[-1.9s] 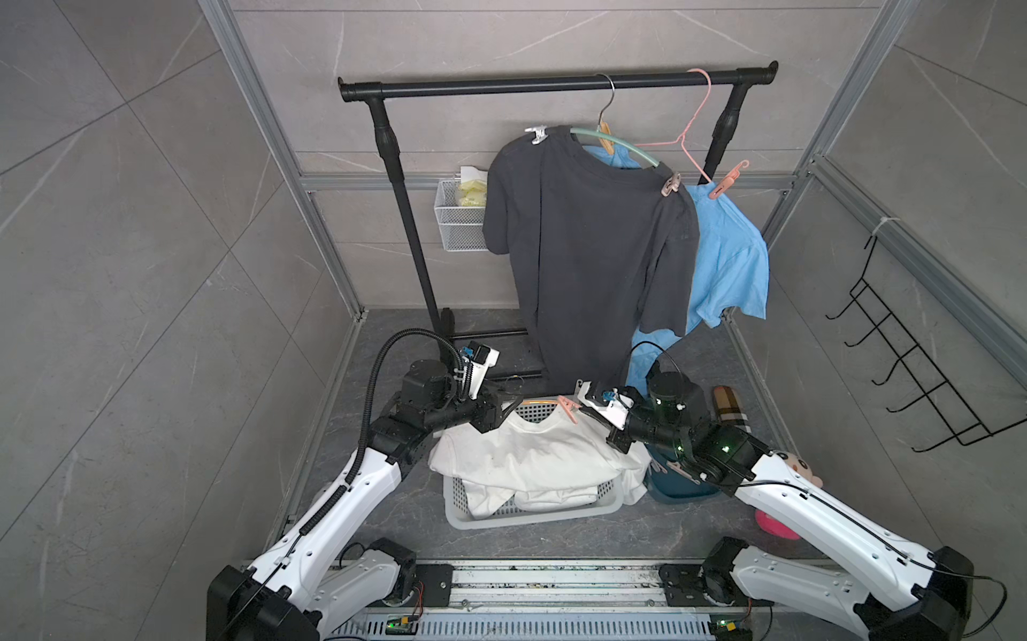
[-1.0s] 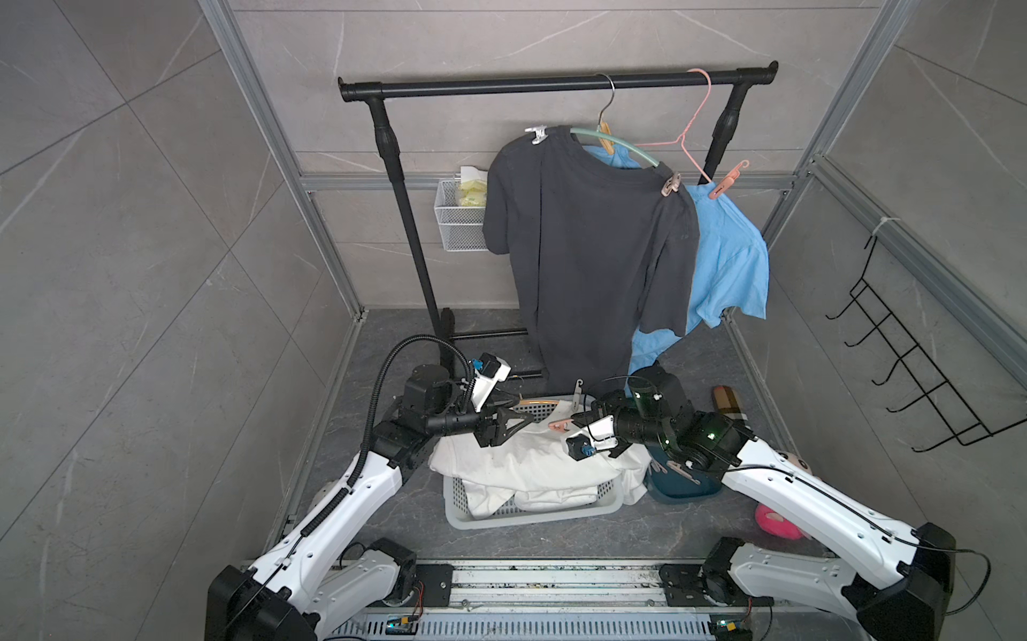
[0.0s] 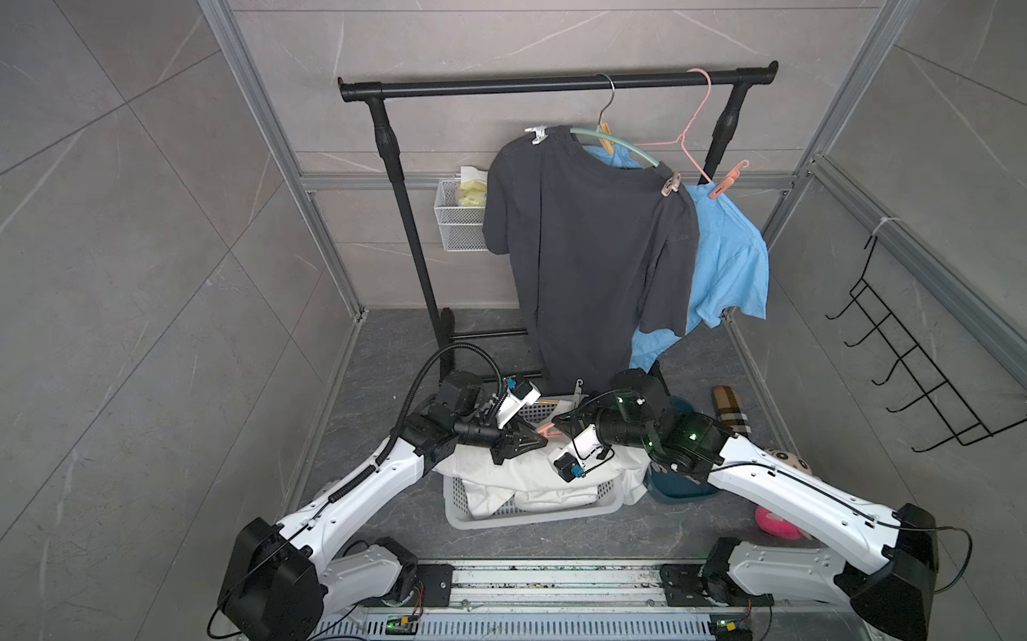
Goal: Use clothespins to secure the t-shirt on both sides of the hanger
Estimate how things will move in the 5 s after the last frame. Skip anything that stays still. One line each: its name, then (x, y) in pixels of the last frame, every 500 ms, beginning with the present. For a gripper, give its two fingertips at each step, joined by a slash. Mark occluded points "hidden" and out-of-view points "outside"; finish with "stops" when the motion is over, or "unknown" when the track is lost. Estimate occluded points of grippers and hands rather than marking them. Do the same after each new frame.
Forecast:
pink clothespin: (544, 429) (536, 408) (516, 390) (518, 380) (519, 384) (520, 387) (505, 380) hidden hidden hidden hidden
robot's left gripper: (544, 439)/(546, 443) (527, 416)/(530, 420) (511, 399)/(515, 403) (514, 389)/(518, 394) (515, 392)/(518, 397) (515, 393)/(518, 398) (481, 369)/(503, 387) (421, 353)/(445, 355) stops
robot's right gripper: (554, 422)/(553, 420) (558, 414)/(566, 363) (554, 382)/(589, 360) (512, 387)/(530, 392) (507, 376)/(517, 384) (511, 375)/(516, 379) (501, 364)/(504, 363) (477, 427)/(477, 421) (469, 412)/(468, 407) stops

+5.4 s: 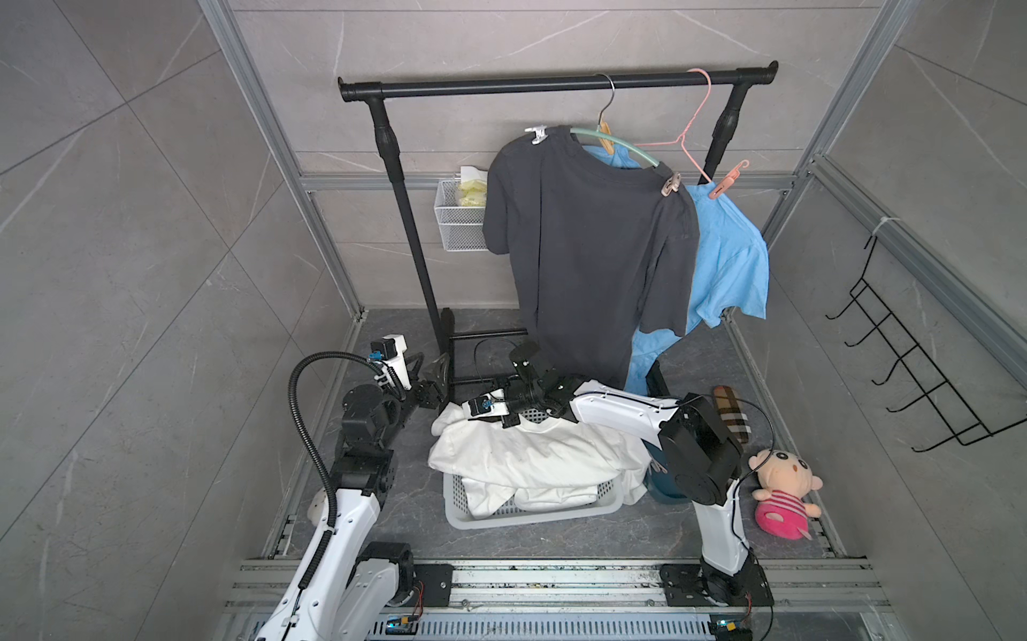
pink clothespin: hidden (480, 410) (480, 410) (481, 410) (482, 410) (481, 408) (485, 413) (480, 419) (468, 424) (463, 426) (469, 410)
grey clothespin: hidden hidden (578, 396) (578, 396) (579, 396) (582, 397) (593, 402) (601, 413) (604, 427) (605, 431) (614, 420)
robot's left gripper: (424, 355)/(448, 356) (432, 354)/(455, 356) (508, 349)/(528, 352) (517, 379)/(536, 380) (521, 385)/(534, 386) (528, 383)/(530, 383) (542, 362)/(544, 362) (553, 368)/(554, 369) (548, 372)/(548, 373) (546, 374)/(547, 375) (540, 360)/(548, 371)
robot's right gripper: (469, 420)/(466, 409) (483, 424)/(483, 377) (558, 399)/(594, 376) (622, 414)/(659, 410) (621, 416)/(656, 413) (621, 416)/(654, 411) (618, 421)/(649, 403) (617, 421)/(639, 399) (632, 442)/(649, 407) (616, 450)/(621, 425) (622, 440)/(623, 435)

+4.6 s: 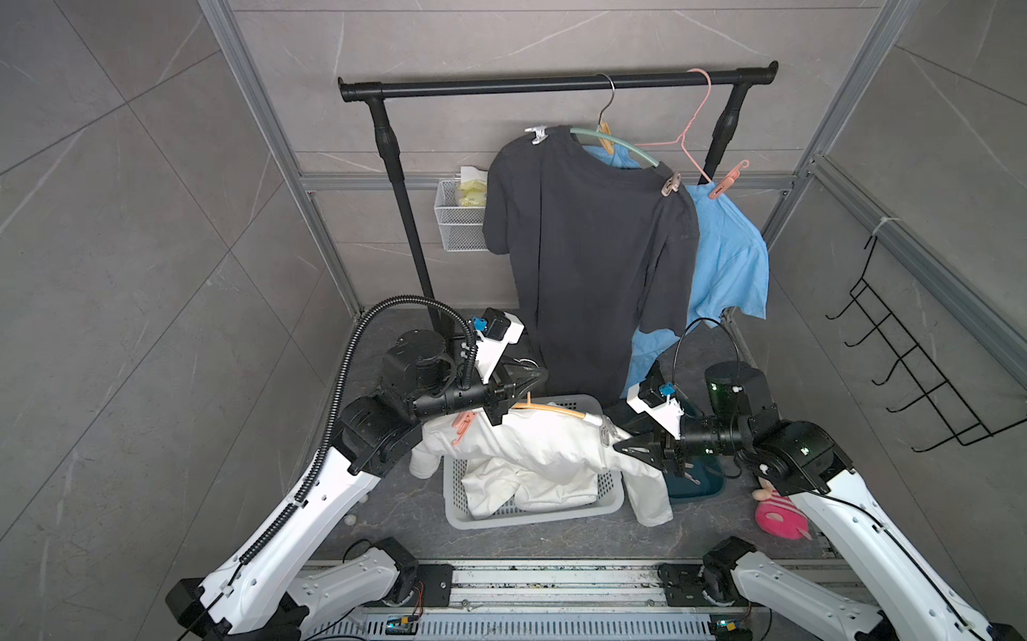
pink clothespin: (462, 426) (470, 405) (500, 271) (514, 181) (503, 158) (494, 144) (491, 165) (483, 146) (477, 131) (461, 104) (464, 103)
white t-shirt: (539, 455) (544, 447) (554, 367) (559, 309) (555, 284) (554, 268) (552, 282) (534, 269) (522, 261) (504, 240) (502, 239)
orange hanger: (534, 412) (544, 394) (595, 283) (619, 207) (601, 183) (587, 168) (570, 184) (541, 165) (526, 154) (515, 130) (513, 130)
grey clothespin: (605, 431) (616, 417) (685, 346) (718, 292) (694, 263) (677, 245) (647, 247) (597, 215) (573, 202) (563, 184) (554, 183)
robot's left gripper: (546, 373)/(546, 374) (530, 349)/(547, 370) (440, 345)/(470, 391) (485, 371)/(512, 392) (500, 333)/(528, 334) (498, 293)/(522, 286) (496, 327)/(532, 322) (478, 337)/(516, 336) (464, 347)/(502, 346) (463, 353)/(501, 352) (460, 357)/(498, 355)
robot's right gripper: (614, 447)/(617, 431) (626, 434)/(627, 429) (655, 394)/(658, 389) (728, 271)/(732, 265) (679, 252)/(684, 247) (666, 276)/(670, 272) (643, 282)/(647, 278) (603, 249)/(607, 247) (578, 235)/(582, 234) (567, 218)/(571, 216) (557, 215)/(562, 214)

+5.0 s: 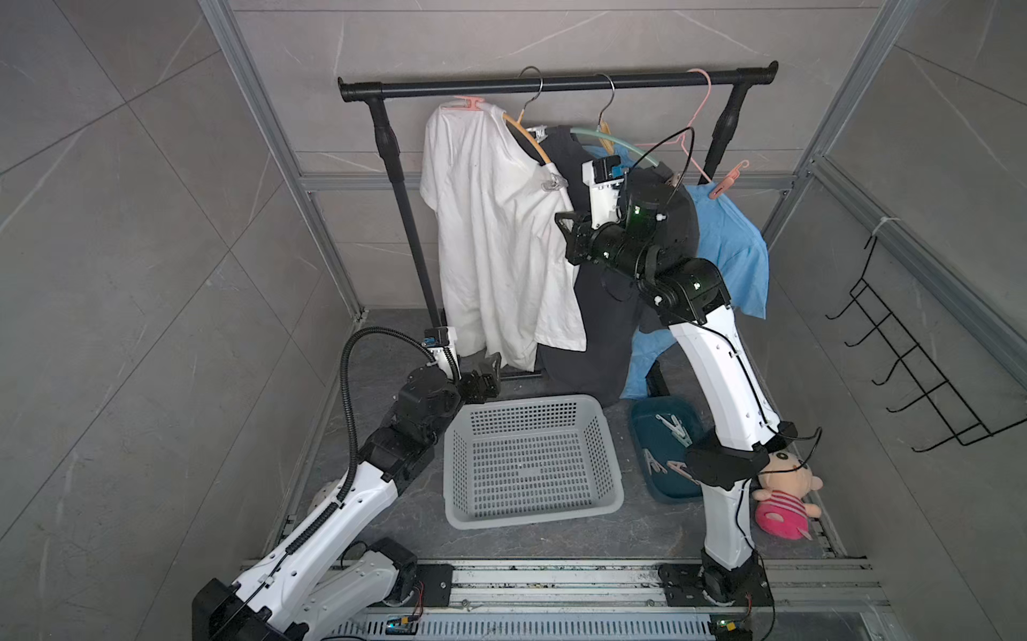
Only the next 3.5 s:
pink clothespin: (464, 103) (456, 119) stops
robot's left gripper: (460, 357)/(498, 355) (452, 360)/(491, 358) (425, 359)/(472, 355) (390, 386)/(437, 378) (374, 423)/(416, 412) (386, 412)/(427, 406) (388, 414)/(427, 410) (382, 406)/(421, 399)
robot's right gripper: (557, 215)/(562, 214) (533, 233)/(551, 225) (565, 260)/(608, 235) (616, 381)/(661, 362) (630, 420)/(672, 409) (644, 406)/(686, 402) (649, 395)/(691, 395) (650, 392)/(690, 394)

